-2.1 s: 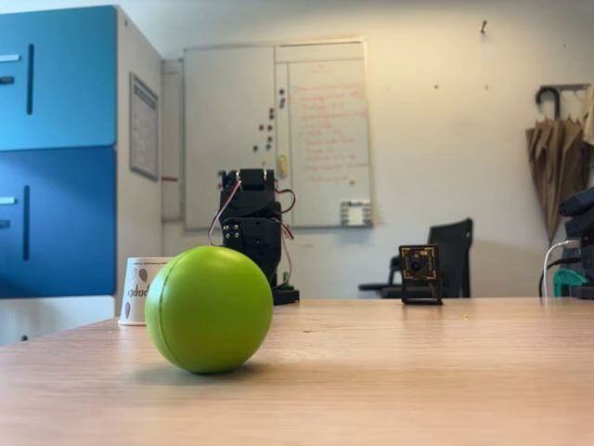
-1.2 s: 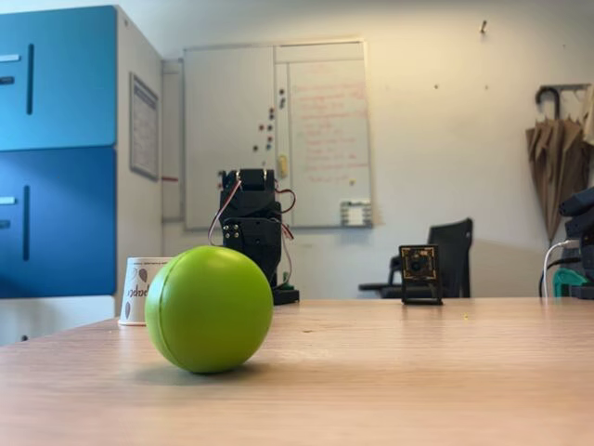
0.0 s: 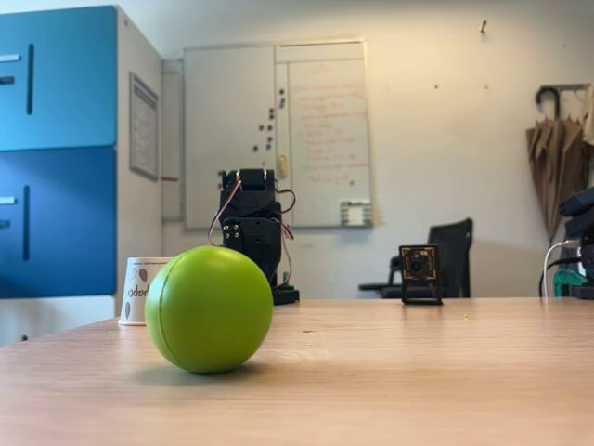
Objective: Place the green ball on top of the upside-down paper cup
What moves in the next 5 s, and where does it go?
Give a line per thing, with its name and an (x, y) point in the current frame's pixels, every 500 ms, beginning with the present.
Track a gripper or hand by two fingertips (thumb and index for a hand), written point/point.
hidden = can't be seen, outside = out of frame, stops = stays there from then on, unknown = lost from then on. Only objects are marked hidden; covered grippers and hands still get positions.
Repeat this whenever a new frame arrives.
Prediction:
green ball: (209, 309) (209, 309) (209, 309) (209, 309) (209, 309) (209, 309) (209, 309) (209, 309) (209, 309) (206, 309) (189, 308)
human hand: outside (587, 184)/(565, 170) (590, 184)/(577, 173) (590, 191)/(573, 179) (591, 174)/(575, 155) (589, 128)/(582, 105) outside outside outside outside outside
gripper: (253, 308)/(253, 308) (253, 308)/(253, 308) (253, 308)/(253, 308) (253, 308)/(253, 308) (255, 301)/(254, 301) (253, 220)/(244, 219) (256, 204)/(212, 200) (265, 176)/(183, 168) (274, 208)/(164, 210) (276, 270)/(158, 281) (253, 327)/(133, 339)

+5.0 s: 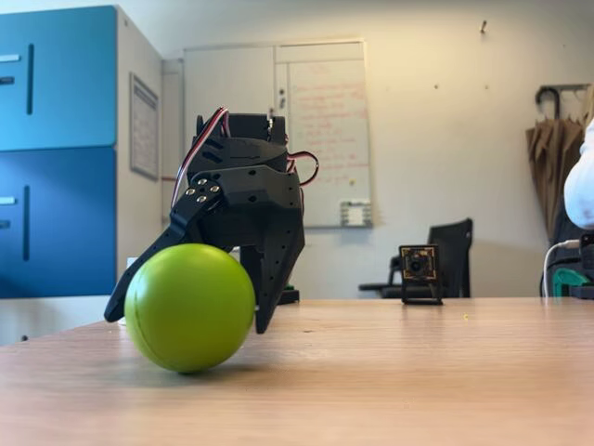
green ball: (189, 308) (187, 308) (179, 198) (173, 163) (169, 159) (165, 155) (166, 192) (156, 217) (150, 229) stops
human hand: outside outside outside outside outside (590, 136)/(592, 111) (589, 145)/(592, 125) (589, 144)/(592, 126) (588, 148)/(592, 133) (588, 150)/(592, 136) (586, 154)/(592, 134)
gripper: (256, 324)/(135, 337) (243, 323)/(158, 333) (236, 248)/(154, 255) (216, 60)/(148, 60) (179, 97)/(131, 97) (188, 163)/(148, 164) (191, 209)/(153, 209) (179, 233)/(141, 233) (176, 244)/(134, 244) (175, 239)/(127, 239) (173, 228)/(121, 228)

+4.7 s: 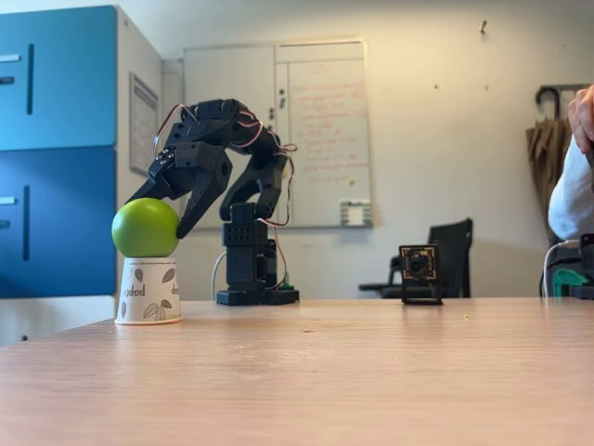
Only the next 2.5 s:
human hand: (588, 151)/(592, 137) (585, 157)/(592, 132) (582, 164)/(592, 132) (580, 173)/(591, 147) (581, 183)/(592, 161) (583, 195)/(592, 179)
gripper: (175, 237)/(124, 236) (176, 215)/(124, 215) (179, 142)/(127, 144) (242, 144)/(231, 144) (252, 243)/(252, 243) (251, 293)/(251, 293)

